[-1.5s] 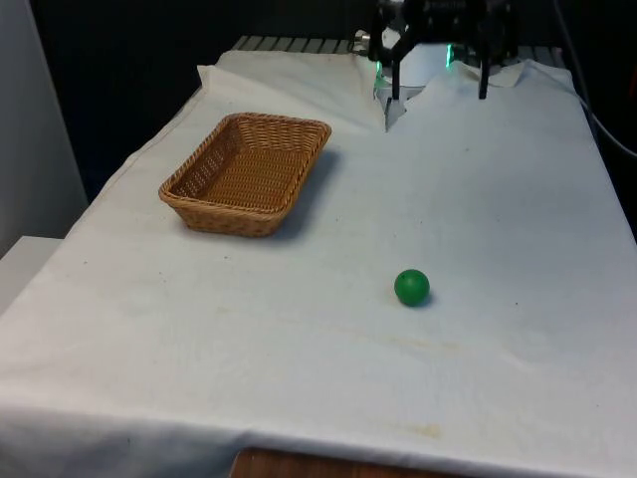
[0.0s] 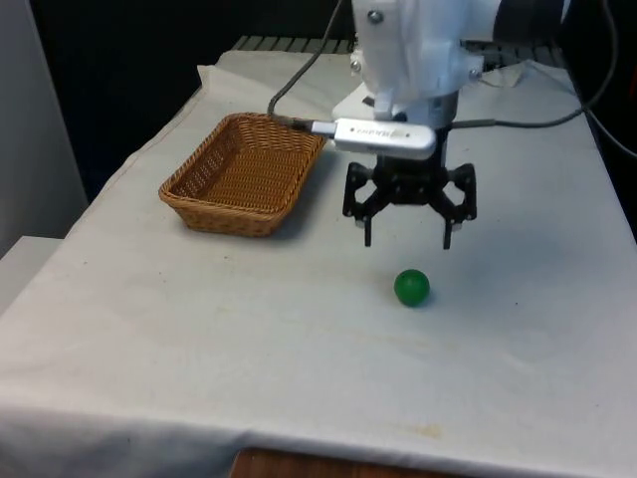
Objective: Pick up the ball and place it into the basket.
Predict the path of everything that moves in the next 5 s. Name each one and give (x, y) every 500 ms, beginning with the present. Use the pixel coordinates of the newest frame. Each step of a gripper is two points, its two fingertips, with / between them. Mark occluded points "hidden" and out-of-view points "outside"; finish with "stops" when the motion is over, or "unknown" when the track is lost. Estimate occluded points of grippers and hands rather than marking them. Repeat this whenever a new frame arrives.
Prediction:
green ball: (412, 288) (412, 288) (412, 288) (404, 287) (400, 275) (399, 244) (397, 203) (374, 170) (346, 147) (320, 129) (294, 123)
black two-finger gripper: (368, 245)/(446, 248) (360, 281)/(437, 283) (361, 297)/(437, 296) (373, 302)/(428, 301) (381, 294)/(422, 293) (380, 263)/(421, 262) (377, 223)/(419, 221) (355, 190)/(396, 187) (327, 167)/(368, 164) (301, 148)/(341, 145) (275, 141)/(313, 139)

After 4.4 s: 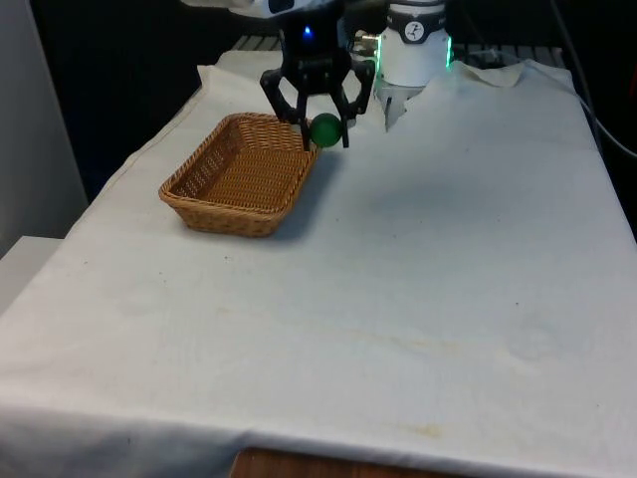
green ball: (325, 130) (299, 123) (275, 122) (255, 125) (249, 137) (252, 157) (256, 172) (266, 172) (283, 174) stops
black two-finger gripper: (307, 149)/(346, 146) (280, 141)/(317, 139) (256, 137)/(293, 139) (236, 139)/(271, 142) (230, 150)/(264, 155) (234, 168)/(265, 174) (233, 176)/(269, 185) (224, 170)/(279, 183) (222, 150)/(281, 162) (237, 133)/(299, 141) (269, 137)/(332, 144)

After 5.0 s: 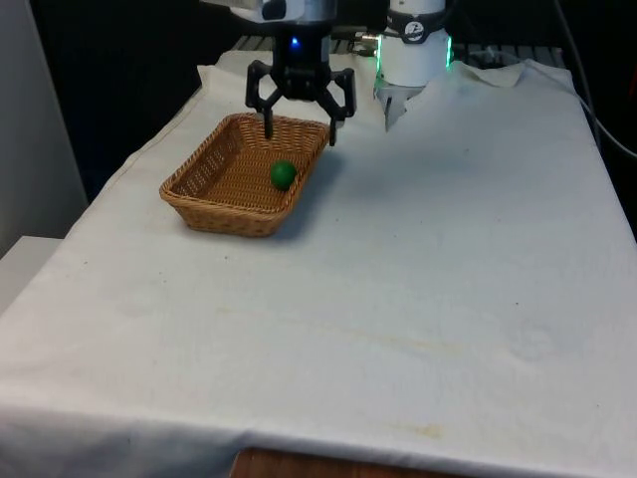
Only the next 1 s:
black two-finger gripper: (269, 137)/(332, 144) (302, 148)/(369, 154) (321, 166)/(390, 172)

